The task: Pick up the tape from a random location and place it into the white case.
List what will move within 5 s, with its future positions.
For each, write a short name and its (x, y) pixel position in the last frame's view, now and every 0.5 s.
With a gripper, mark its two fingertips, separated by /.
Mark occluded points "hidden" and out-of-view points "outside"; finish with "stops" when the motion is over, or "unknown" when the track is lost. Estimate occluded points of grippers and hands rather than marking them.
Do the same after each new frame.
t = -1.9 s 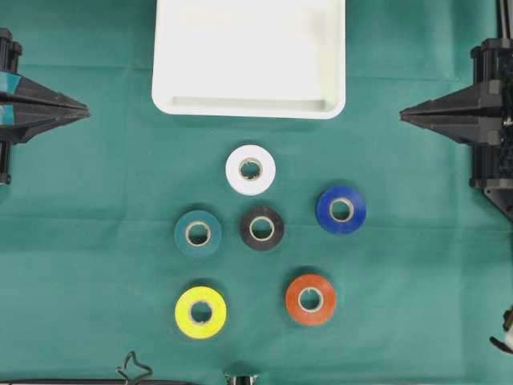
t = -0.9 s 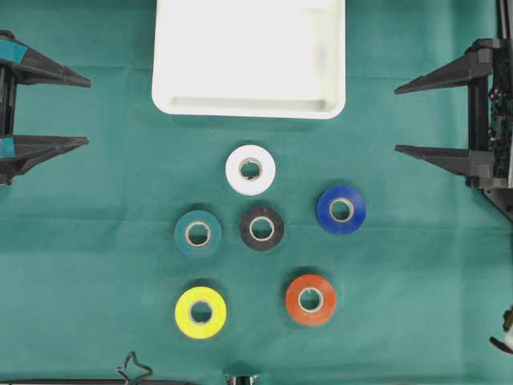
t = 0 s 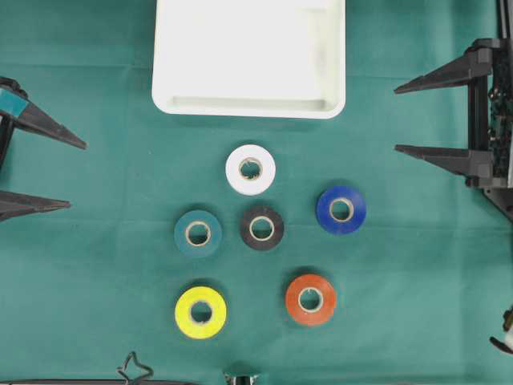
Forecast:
robot's left gripper: (90, 140)/(66, 213) (90, 140)/(67, 213) (129, 148)/(107, 223) (236, 168)/(216, 246) (279, 179)/(260, 256) (279, 185)/(265, 257) (271, 188)/(261, 258) (271, 188)/(261, 258) (270, 188)/(261, 258) (270, 189)/(261, 259) (271, 208)/(261, 271)
robot's right gripper: (402, 156)/(399, 84) (401, 156)/(398, 85) (398, 157)/(395, 86) (397, 156)/(393, 85) (397, 156)/(394, 85) (395, 157)/(392, 86) (394, 158)/(391, 87) (393, 158)/(390, 87) stops

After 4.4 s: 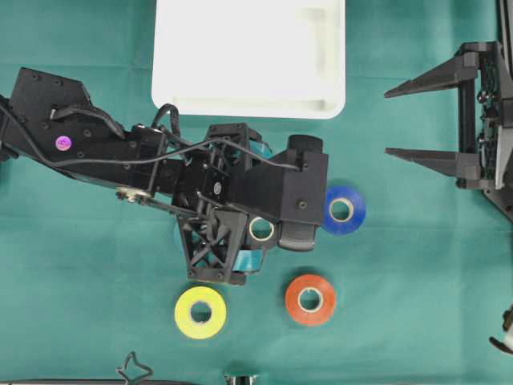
robot's left gripper: (269, 188)/(260, 258) (271, 202)/(262, 267) (267, 216)/(257, 275) (263, 223)/(254, 276) (263, 225)/(255, 277) (260, 240)/(257, 259) (259, 242)/(257, 252) (254, 242)/(252, 253) (244, 232)/(241, 245) stops

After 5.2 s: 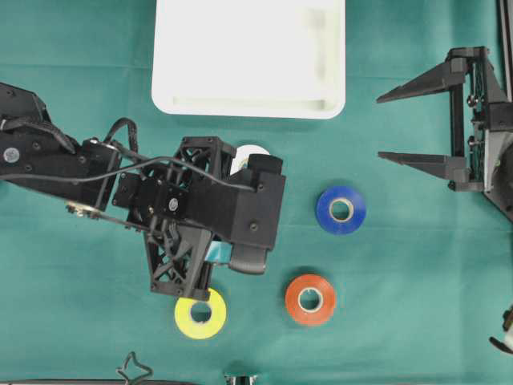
black tape roll: hidden (247, 97) (237, 1) (252, 2) (259, 4) (259, 7) (257, 12) (251, 41) (247, 51) stops
robot's left gripper: (243, 227)/(241, 241) (251, 102)/(252, 114) outside/(243, 12) (251, 1)/(254, 13) (264, 6)/(266, 18) (263, 8)/(265, 20) (260, 24)/(262, 35) (255, 57)/(257, 66) (254, 56)/(256, 67) (249, 35)/(257, 85) (257, 2)/(264, 62)

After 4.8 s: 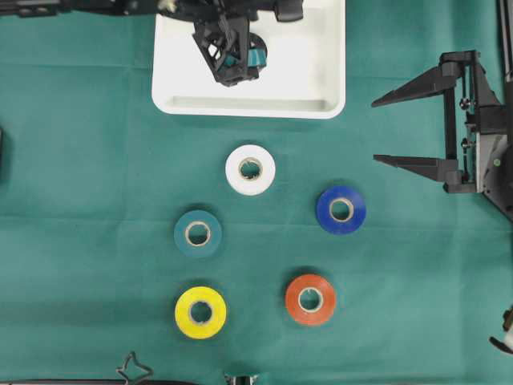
robot's left gripper: (257, 12)/(265, 68) (252, 0)/(260, 60) (266, 91)/(261, 153) (201, 74)/(196, 142) (107, 76)/(105, 144) (101, 91)/(99, 153) (101, 91)/(100, 153) (101, 91)/(99, 154) (101, 91)/(100, 153) (101, 92)/(100, 153) (102, 97)/(99, 159)
robot's right gripper: (379, 165)/(375, 98) (378, 164)/(375, 97) (378, 164)/(375, 97) (385, 163)/(381, 95) (388, 163)/(385, 94) (388, 168)/(384, 103) (392, 190)/(383, 126) (390, 218)/(375, 154) (317, 255)/(297, 190) (216, 307)/(194, 240) (163, 329)/(143, 262)

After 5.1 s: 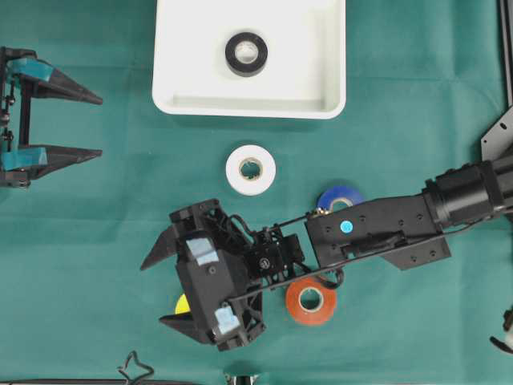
robot's right gripper: (165, 329)/(146, 262) (182, 318)/(170, 253) (187, 326)/(174, 262) (188, 326)/(175, 262) (190, 324)/(177, 262) (190, 321)/(181, 264) (195, 322)/(186, 269) (193, 314)/(186, 277) (191, 304)/(188, 285) (190, 305)/(187, 284) (197, 293)/(194, 270)

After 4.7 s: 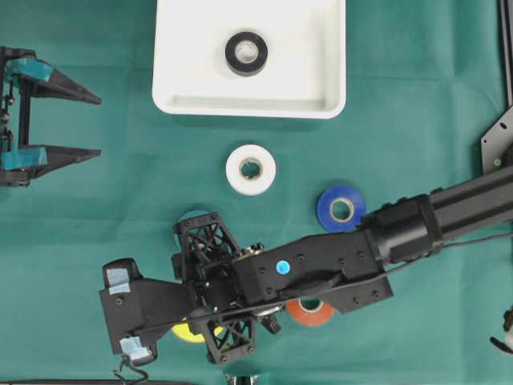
yellow tape roll: (195, 314) (199, 308) (202, 305) (202, 304) (199, 288) (180, 169) (172, 24) (212, 8) (279, 12) (313, 19) (313, 20)
robot's right gripper: (194, 301)/(190, 279) (202, 288)/(198, 263) (205, 292)/(201, 267) (205, 292)/(201, 267) (201, 280)/(198, 255) (174, 149)/(174, 125) (169, 1)/outside outside outside (315, 2)/outside outside

